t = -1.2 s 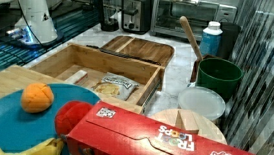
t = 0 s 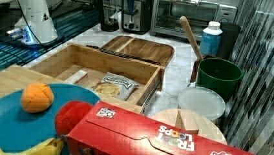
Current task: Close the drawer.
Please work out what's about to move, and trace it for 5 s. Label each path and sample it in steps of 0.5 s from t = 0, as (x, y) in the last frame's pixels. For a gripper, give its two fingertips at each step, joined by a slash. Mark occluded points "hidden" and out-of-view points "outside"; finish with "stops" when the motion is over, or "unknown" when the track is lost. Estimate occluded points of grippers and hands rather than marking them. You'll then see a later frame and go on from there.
wooden drawer with black handle: (101, 76) (101, 76) (101, 76) (101, 76) (101, 76) (100, 77) (95, 80) (90, 85) (79, 93) (70, 101) (61, 109)
bag of potato chips: (114, 87) (114, 87) (114, 87) (114, 87) (114, 87) (114, 88) (110, 92) (104, 97) (97, 103) hidden hidden
small white and red box: (76, 80) (76, 80) (76, 80) (76, 80) (76, 80) (75, 80) (70, 84) (66, 86) hidden hidden hidden
robot gripper: (130, 14)/(132, 12) (133, 22)/(134, 21) (135, 31)/(136, 29) (137, 39)/(139, 38) (133, 48)/(134, 46) (128, 56)/(129, 54) (123, 60)/(124, 58) (118, 65)/(119, 63) (110, 73)/(112, 72) (102, 82)/(104, 80) (95, 91)/(97, 89)

